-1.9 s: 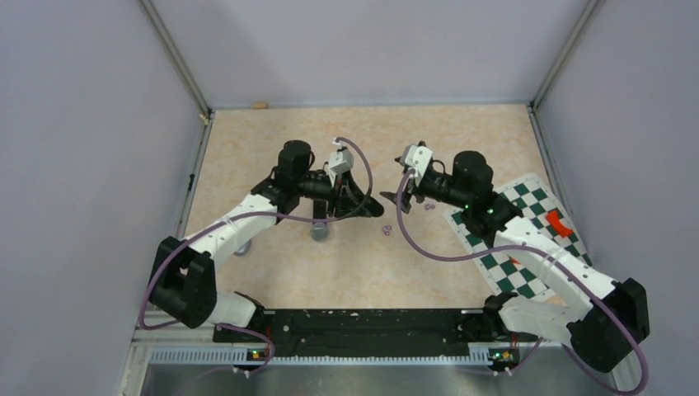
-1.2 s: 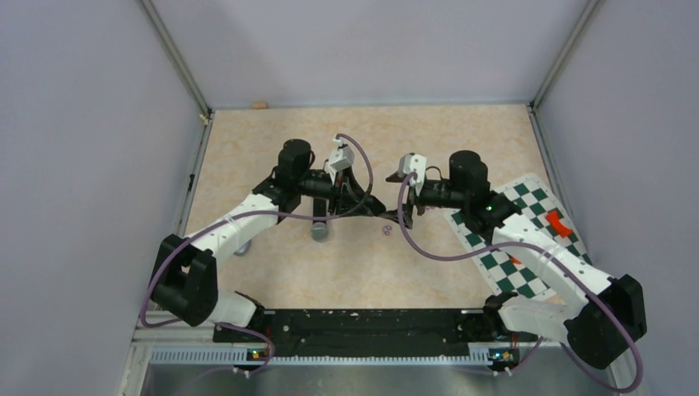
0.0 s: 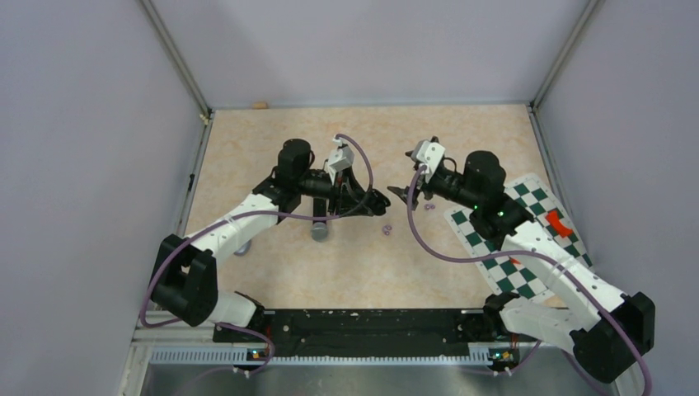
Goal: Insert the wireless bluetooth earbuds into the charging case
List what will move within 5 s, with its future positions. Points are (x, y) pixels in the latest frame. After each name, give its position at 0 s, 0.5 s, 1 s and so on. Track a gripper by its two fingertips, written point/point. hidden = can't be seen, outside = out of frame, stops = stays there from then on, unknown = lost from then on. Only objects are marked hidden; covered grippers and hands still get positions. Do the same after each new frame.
robot's right gripper: (388, 186)/(405, 154) (384, 205)/(394, 171) (384, 208)/(392, 174) (382, 201)/(394, 169) (384, 195)/(398, 162) (383, 209)/(392, 174) (382, 206)/(392, 171) (381, 201)/(392, 166) (378, 206)/(387, 172) (380, 204)/(391, 169) (384, 186)/(400, 154)

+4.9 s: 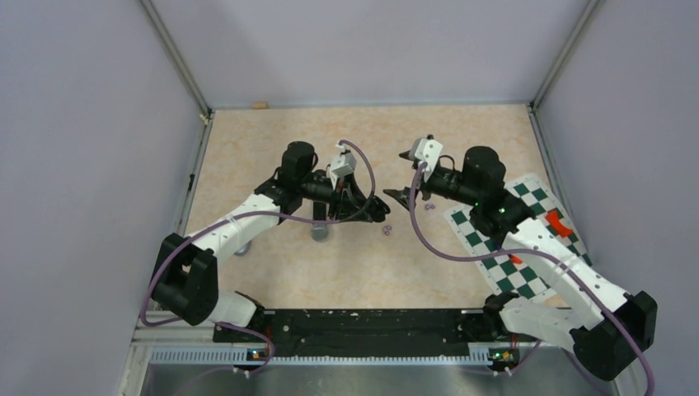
black charging case: (379, 210) (376, 214) (378, 203) (380, 194) stops
robot's left gripper: (375, 212)/(374, 219) (374, 213)/(373, 220) (376, 203)/(376, 209) (377, 198)/(382, 200) (372, 191)/(385, 195) (360, 182)/(379, 188) (322, 166)/(341, 189) (282, 182)/(307, 202) (215, 188)/(246, 191) (225, 221)/(254, 226) (229, 238)/(251, 243)
robot's right gripper: (384, 189)/(399, 155) (384, 215)/(390, 180) (393, 173)/(415, 141) (419, 138)/(454, 117) (419, 139)/(453, 118) (419, 139)/(454, 118) (424, 139)/(459, 118) (439, 153)/(472, 133) (425, 165)/(454, 144) (420, 169)/(448, 147) (420, 169)/(448, 147)

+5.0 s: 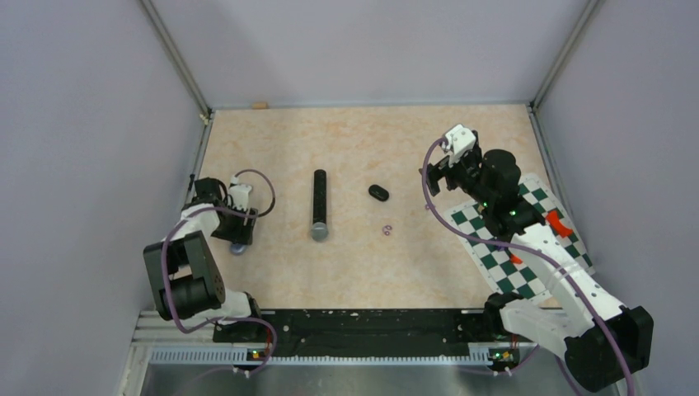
lavender charging case: (240, 244) (250, 229) (369, 187) (386, 177) (366, 164) (372, 149) (385, 163) stops
robot's left gripper: (230, 238)/(251, 243) (251, 220)/(264, 226) (350, 185)/(354, 201) (365, 182)/(371, 198) (365, 143)/(379, 151) (375, 150)/(390, 150) (383, 156)/(398, 154) (381, 156)/(396, 155) (380, 156)/(395, 154) (380, 155)/(395, 154) (372, 147)/(403, 147)
robot's right gripper: (420, 169)/(448, 147) (418, 170)/(446, 149) (400, 169)/(421, 151) (397, 179)/(412, 170) (405, 175)/(418, 164) (390, 162)/(402, 152) (384, 161)/(399, 154) (382, 166)/(393, 160) (382, 168)/(389, 164) stops

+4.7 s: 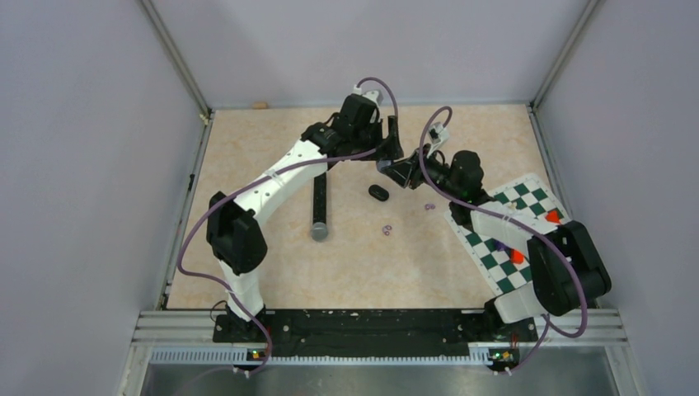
lavender charging case: (384, 164) (387, 156) (389, 170) (387, 187) (386, 194) (387, 194) (388, 196) stops
robot's left gripper: (374, 156)/(402, 155) (355, 120)/(386, 128) (354, 167)/(358, 197) (378, 203)/(373, 225) (383, 202)/(379, 218) (386, 199)/(383, 214) (385, 200)/(384, 208) stops
robot's right gripper: (382, 168)/(387, 165) (387, 164)/(391, 160) (394, 181)/(396, 171) (391, 202)/(391, 193) (390, 202)/(390, 193) (390, 202)/(390, 194) (390, 203)/(390, 195) (395, 203)/(396, 183) (394, 203)/(397, 174) (392, 198)/(401, 168) (403, 190)/(416, 158)

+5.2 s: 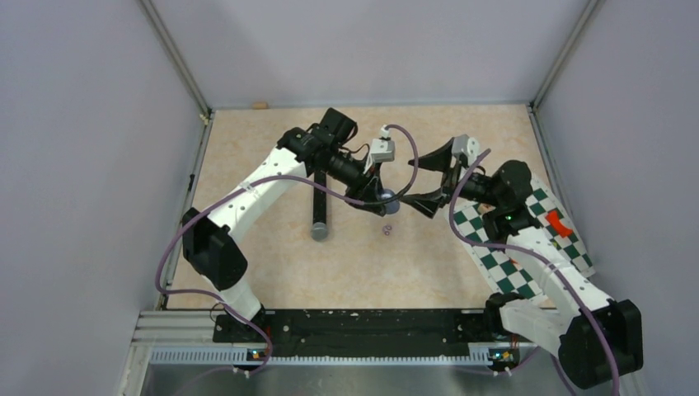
robot's right gripper: (398, 196)/(407, 162) (388, 202)/(397, 170) (395, 196)/(405, 165) (401, 191)/(413, 160) (415, 165)/(432, 142) (433, 187)/(442, 170) (437, 199)/(442, 181) (435, 205)/(437, 191) (432, 205)/(432, 192) (428, 208)/(428, 200) (428, 207)/(428, 205)

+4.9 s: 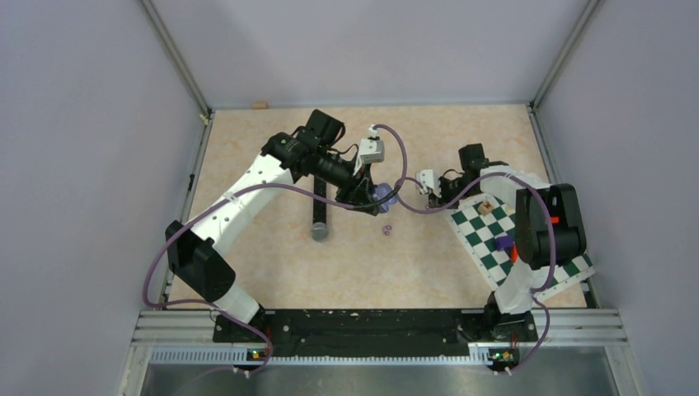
purple earbud: (429, 206) (427, 200) (437, 166) (423, 147) (397, 183) (392, 192) (386, 194) (381, 196) stops
robot's right gripper: (428, 207)/(428, 204) (427, 200)/(427, 199) (439, 165)/(440, 164) (421, 150)/(421, 149) (401, 183)/(401, 182) (396, 191)/(396, 190) (390, 193)/(390, 192) (385, 194)/(386, 193) (385, 194)/(385, 193) (383, 196)/(383, 195) (382, 201)/(382, 196)

